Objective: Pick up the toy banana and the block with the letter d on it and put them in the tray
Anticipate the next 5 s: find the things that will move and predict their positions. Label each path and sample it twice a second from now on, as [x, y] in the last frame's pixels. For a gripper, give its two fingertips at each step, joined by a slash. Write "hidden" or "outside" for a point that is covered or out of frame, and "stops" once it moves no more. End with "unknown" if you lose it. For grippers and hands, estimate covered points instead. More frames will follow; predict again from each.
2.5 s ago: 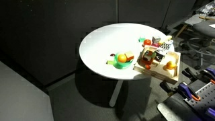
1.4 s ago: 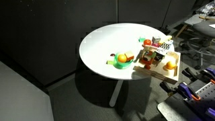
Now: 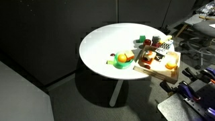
gripper: outside [177, 5]/[163, 6] [171, 11]/[159, 11] [170, 11]/[158, 12] [170, 12]/[158, 13] [174, 15]/[162, 16] [179, 21]/[166, 21] [176, 26]/[164, 27] [174, 30]/[162, 30] [174, 33]/[163, 32] [174, 35]/[164, 33]

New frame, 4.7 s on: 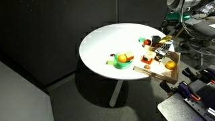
yellow toy banana: [165, 40] [165, 40] [165, 40] [165, 40] [166, 39] [167, 36] [169, 33] [171, 31] [177, 31] [183, 32] [188, 35]
black block with letter D: [166, 45] [166, 45] [166, 45] [166, 45] [166, 45] [166, 41] [165, 38] [166, 35] [169, 36] [172, 38] [176, 42]
gripper: [174, 33]/[163, 32] [175, 35]/[164, 34] [174, 37]/[163, 35] [172, 39]/[164, 38] [169, 38]/[164, 38] [169, 34]/[164, 34] [169, 31]/[164, 31] [172, 27]/[167, 28] [176, 26]/[171, 28] [180, 29]/[175, 31] [183, 31]/[179, 34]

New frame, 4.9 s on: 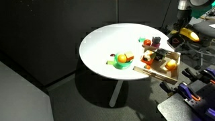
yellow toy banana: [187, 34] [190, 38] [187, 41] [185, 43] [184, 43] [182, 44] [180, 45] [177, 50] [175, 54] [172, 58] [172, 59]
black block with letter D: [175, 41] [178, 45] [176, 48] [174, 50] [173, 50] [172, 51] [170, 52] [166, 57] [163, 63] [160, 67] [160, 67]
gripper: [183, 31]/[178, 34] [185, 34]/[181, 37] [181, 37]/[178, 41] [179, 39]/[175, 43] [179, 39]/[175, 43] [178, 40]/[175, 43] [174, 41]/[171, 44] [172, 45]/[169, 49] [173, 48]/[169, 54] [175, 46]/[168, 55] [173, 45]/[165, 52]

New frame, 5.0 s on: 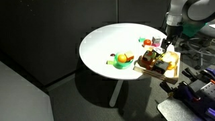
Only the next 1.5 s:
gripper: [173, 45]/[165, 52] [174, 43]/[164, 48] [185, 38]/[173, 44] [188, 32]/[175, 39]

